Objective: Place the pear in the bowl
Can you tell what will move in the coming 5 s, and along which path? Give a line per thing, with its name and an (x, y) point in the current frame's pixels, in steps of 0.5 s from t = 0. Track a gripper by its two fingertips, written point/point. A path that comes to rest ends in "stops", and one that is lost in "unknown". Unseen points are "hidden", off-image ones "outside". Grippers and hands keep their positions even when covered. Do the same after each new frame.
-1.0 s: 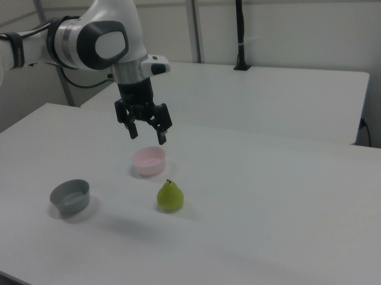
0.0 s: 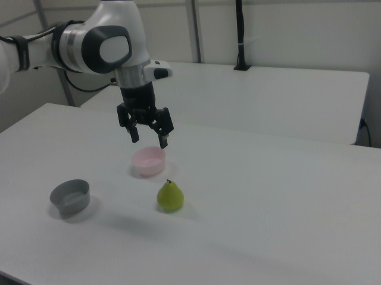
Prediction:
green pear: (170, 197) (170, 197) (170, 197) (170, 197) (169, 173) (163, 153) (150, 143) (145, 143) (150, 154) stops
gripper: (164, 147)/(138, 142) (175, 180)/(149, 178) (182, 191)/(156, 190) (183, 198)/(159, 197) (183, 179)/(160, 179) (176, 154)/(153, 154) (158, 144)/(137, 142) (156, 143)/(137, 140) (160, 160)/(141, 158) (161, 147)/(140, 145) (161, 129)/(139, 124)

